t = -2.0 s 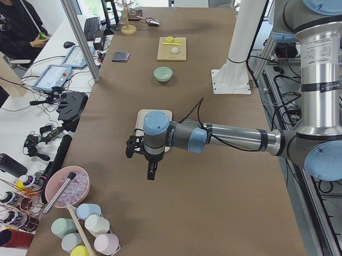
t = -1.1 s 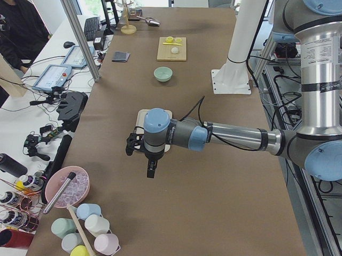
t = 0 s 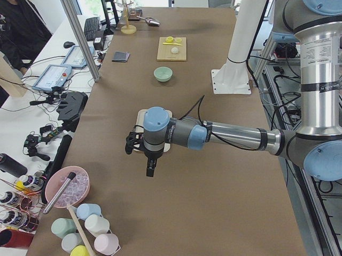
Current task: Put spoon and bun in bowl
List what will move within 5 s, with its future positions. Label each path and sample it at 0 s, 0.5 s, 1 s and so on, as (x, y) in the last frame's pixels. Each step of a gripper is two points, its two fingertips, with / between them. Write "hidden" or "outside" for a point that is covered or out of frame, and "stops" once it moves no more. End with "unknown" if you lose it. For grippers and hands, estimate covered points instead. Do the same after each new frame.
robot's left gripper: (150, 174)/(154, 156) (150, 173)/(154, 155) (148, 171)/(152, 154) (147, 163)/(150, 146) (141, 141)/(146, 127) (139, 116)/(144, 104) (142, 111)/(147, 100) (149, 117)/(151, 106) (154, 127)/(156, 116) (156, 128)/(158, 118) (160, 128)/(161, 119)

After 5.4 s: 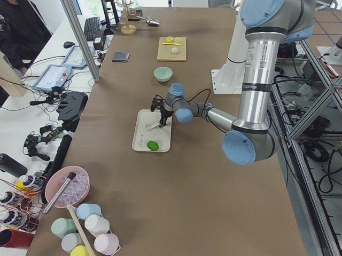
white spoon: (156, 125) (153, 115) (150, 104) (151, 92) (155, 79) (157, 72) (163, 70) (169, 69) (173, 68) (169, 68) (166, 68)
robot's left gripper: (160, 127)/(161, 122) (159, 124)/(159, 122) (154, 107)/(155, 105) (159, 82)/(159, 80) (162, 75)/(162, 73) (162, 73)/(162, 71) (169, 69)/(169, 68) (177, 70)/(177, 69) (178, 69)/(178, 67) (173, 70)/(173, 68) (171, 70)/(172, 68)
robot's right gripper: (170, 5)/(170, 1) (170, 5)/(170, 2) (170, 6)/(170, 3) (168, 14)/(168, 10) (168, 29)/(170, 25) (171, 43)/(173, 38) (172, 49)/(174, 43) (172, 51)/(174, 45) (173, 53)/(175, 47) (174, 53)/(175, 47) (174, 52)/(175, 50)

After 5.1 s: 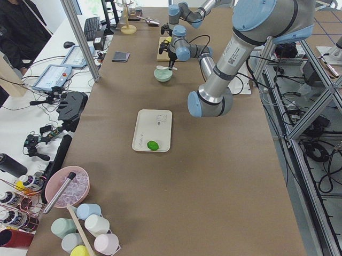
white spoon: (166, 68) (164, 68) hidden hidden hidden hidden (167, 75) stops
robot's left gripper: (170, 70)/(171, 68) (167, 70)/(168, 69) (161, 73)/(163, 66) (154, 81)/(158, 72) (140, 99)/(147, 89) (133, 103)/(141, 93) (132, 103)/(140, 93) (131, 107)/(139, 96) (125, 121)/(133, 109) (124, 142)/(132, 129) (134, 165)/(140, 148)
robot's right gripper: (174, 51)/(174, 50) (173, 49)/(174, 48) (171, 48)/(171, 47) (164, 50)/(164, 49) (158, 60)/(158, 59) (159, 70)/(160, 68) (160, 72)/(162, 66) (154, 51)/(156, 44) (149, 20)/(149, 13) (157, 1)/outside (165, 2)/outside

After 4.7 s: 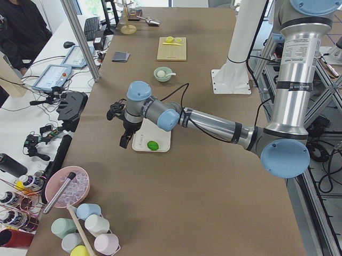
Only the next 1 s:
robot's left gripper: (126, 151)/(134, 137) (140, 173)/(144, 156) (148, 187)/(150, 167)
robot's right gripper: outside (166, 2)/outside (166, 5)/(166, 0)

